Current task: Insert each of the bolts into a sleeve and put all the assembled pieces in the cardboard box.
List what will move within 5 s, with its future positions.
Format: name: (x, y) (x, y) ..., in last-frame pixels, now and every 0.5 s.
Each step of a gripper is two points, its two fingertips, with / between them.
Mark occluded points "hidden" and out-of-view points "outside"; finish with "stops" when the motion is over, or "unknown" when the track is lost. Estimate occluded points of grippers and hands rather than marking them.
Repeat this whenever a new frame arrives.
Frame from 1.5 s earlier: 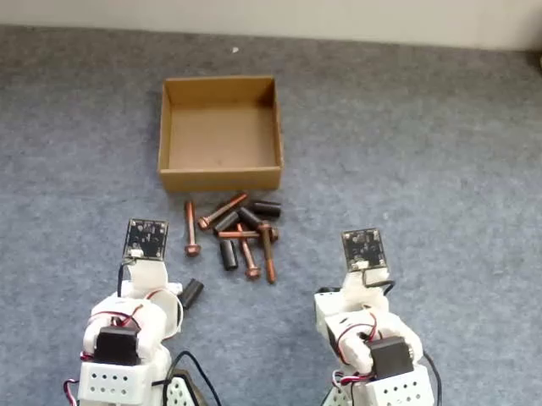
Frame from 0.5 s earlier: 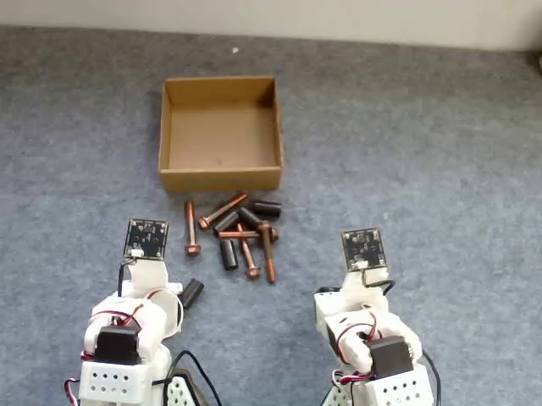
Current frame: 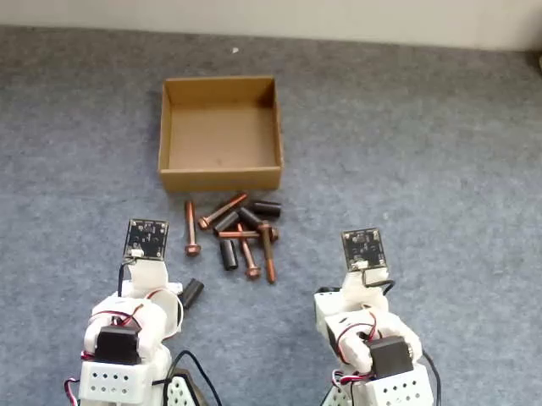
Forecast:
black sleeve: (229, 255) (229, 255) (229, 255) (229, 255) (229, 255) (229, 255) hidden hidden hidden hidden (299, 225)
left gripper: (155, 286)/(165, 286) (159, 286)/(169, 287) (163, 286)/(174, 287) (153, 282)/(164, 283) (133, 274)/(145, 274) (125, 271)/(142, 268) (113, 268)/(141, 261) (108, 267)/(141, 258) stops
right gripper: (325, 289)/(337, 288) (325, 289)/(337, 288) (325, 289)/(337, 288) (333, 281)/(345, 280) (329, 266)/(341, 264) (286, 261)/(302, 257) (235, 259)/(260, 249) (216, 260)/(243, 250) (218, 258)/(239, 252) (225, 251)/(242, 245) (276, 232)/(294, 227)

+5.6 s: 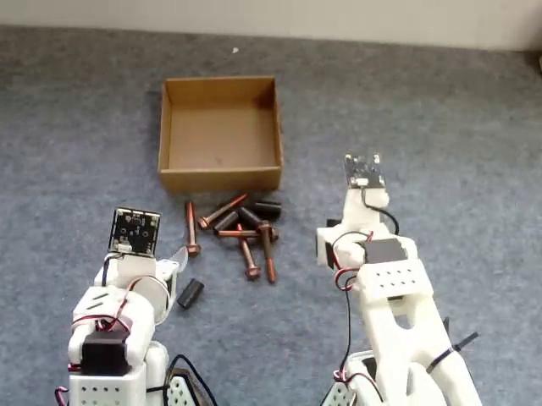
black sleeve: (334, 228) hidden (368, 223) (368, 223) (368, 223) (372, 214) (339, 211) (302, 225) (267, 242) (247, 254) (248, 256)
copper bolt: (268, 251) (268, 251) (268, 251) hidden hidden hidden (216, 207) (215, 200) (213, 191) (217, 195) (221, 206)
left gripper: (146, 251)/(185, 247) (180, 240)/(219, 245) (228, 244)/(264, 248) (244, 250)/(270, 253) (251, 251)/(264, 253) (238, 234)/(250, 237) (215, 208)/(231, 209) (209, 195)/(226, 193) (207, 185)/(226, 180) (210, 188)/(232, 181) (214, 199)/(237, 190)
right gripper: (326, 230)/(343, 228) (349, 230)/(366, 230) (359, 226)/(376, 227) (361, 225)/(378, 226) (361, 225)/(378, 226) (363, 216)/(381, 215) (328, 217)/(349, 214) (292, 231)/(313, 224) (258, 249)/(277, 236) (237, 262)/(255, 245) (237, 263)/(255, 246)

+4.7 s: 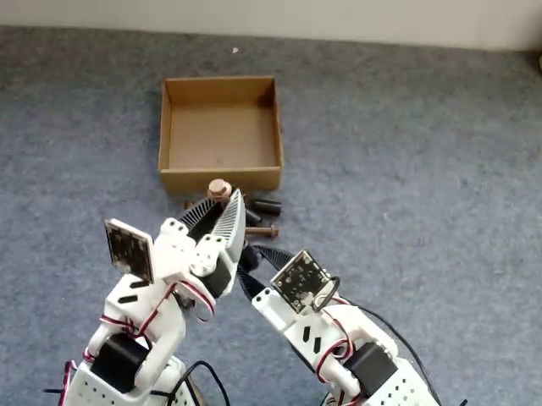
black sleeve: (248, 256) (248, 255) (248, 256) hidden (261, 240) (275, 236) (287, 233) (290, 231) (265, 175) (253, 147) (253, 143)
copper bolt: (222, 205) (221, 206) (229, 219) (243, 241) (256, 244) (276, 236) (288, 233) (291, 231) (265, 174) (253, 147) (253, 143)
left gripper: (215, 198)/(238, 189) (213, 200)/(236, 191) (222, 212)/(245, 206) (232, 222)/(264, 228) (232, 228)/(270, 242) (173, 219)/(214, 220) (111, 241)/(150, 229) (112, 255)/(131, 249) stops
right gripper: (237, 264)/(255, 246) (237, 263)/(255, 245) (239, 265)/(256, 246) (242, 262)/(262, 243) (251, 253)/(269, 235) (266, 239)/(286, 226) (275, 233)/(297, 224) (279, 232)/(301, 223) (255, 181)/(275, 173) (244, 154)/(263, 147) (242, 149)/(266, 140)

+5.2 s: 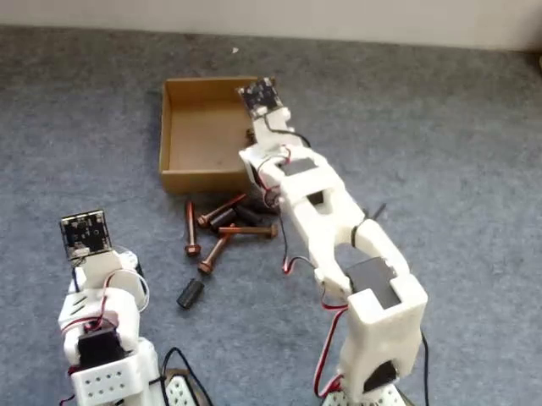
black sleeve: (255, 145) hidden hidden (268, 148) (268, 148) (268, 148) hidden (268, 148) hidden hidden (268, 148)
copper bolt: (255, 145) hidden hidden (268, 148) stops
left gripper: (114, 255)/(128, 252) (114, 255)/(128, 252) (114, 255)/(128, 252) (114, 255)/(128, 252) (114, 255)/(128, 252) (114, 255)/(128, 252) (114, 255)/(128, 252) (114, 255)/(128, 252) (114, 255)/(128, 252) (118, 259)/(131, 258) (121, 263)/(134, 263)
right gripper: (241, 151)/(269, 140) (256, 149)/(283, 138) (249, 200)/(271, 181) (253, 210)/(272, 191) (254, 215)/(272, 195) (254, 215)/(270, 195) (253, 211)/(268, 192) (253, 220)/(267, 200) (256, 218)/(266, 204) (279, 227)/(291, 216) (302, 237)/(317, 228)

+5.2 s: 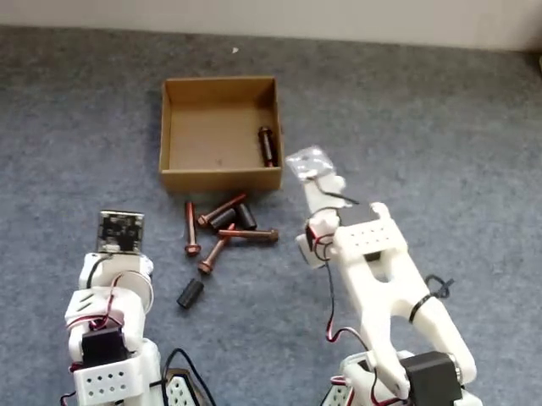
black sleeve: hidden hidden hidden hidden hidden hidden hidden hidden (370, 215) (316, 220) (269, 231)
copper bolt: (249, 234) (249, 234) (249, 234) (249, 234) (249, 234) hidden hidden hidden hidden (223, 183) (206, 173)
left gripper: (123, 265)/(135, 266) (143, 252)/(156, 258) (164, 239)/(177, 249) (209, 223)/(220, 242) (245, 215)/(252, 239) (251, 223)/(255, 239) (254, 220)/(257, 231) (244, 204)/(252, 212) (229, 186)/(242, 192) (218, 173)/(237, 175) (200, 164)/(224, 160)
right gripper: (311, 240)/(327, 233) (322, 236)/(339, 231) (334, 233)/(351, 230) (358, 225)/(375, 226) (375, 221)/(392, 223) (375, 221)/(392, 223) (375, 221)/(392, 223) (374, 217)/(392, 219) (361, 214)/(381, 213) (304, 219)/(327, 213) (255, 233)/(278, 218)

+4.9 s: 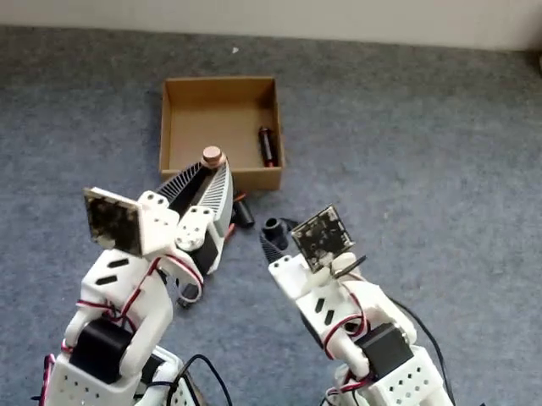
black sleeve: (274, 233) (248, 225) (243, 229) (245, 230) (249, 227) (257, 217) (272, 213) (301, 222) (310, 225) (310, 220) (309, 198)
copper bolt: (209, 173) (196, 177) (212, 184) (224, 191) (232, 196) (252, 206) (271, 211) (301, 219) (310, 222) (310, 217) (309, 195)
left gripper: (203, 163)/(226, 160) (189, 166)/(214, 160) (205, 173)/(230, 168) (218, 178)/(242, 176) (222, 184)/(248, 183) (225, 192)/(258, 199) (225, 193)/(258, 203) (186, 189)/(213, 195) (105, 223)/(136, 220) (130, 255)/(145, 255) (142, 261)/(156, 262)
right gripper: (261, 234)/(284, 220) (234, 230)/(257, 211) (230, 238)/(251, 213) (232, 240)/(251, 214) (238, 237)/(256, 211) (249, 226)/(267, 203) (265, 220)/(284, 201) (289, 216)/(313, 209) (299, 219)/(323, 212) (298, 214)/(323, 207) (296, 195)/(323, 184)

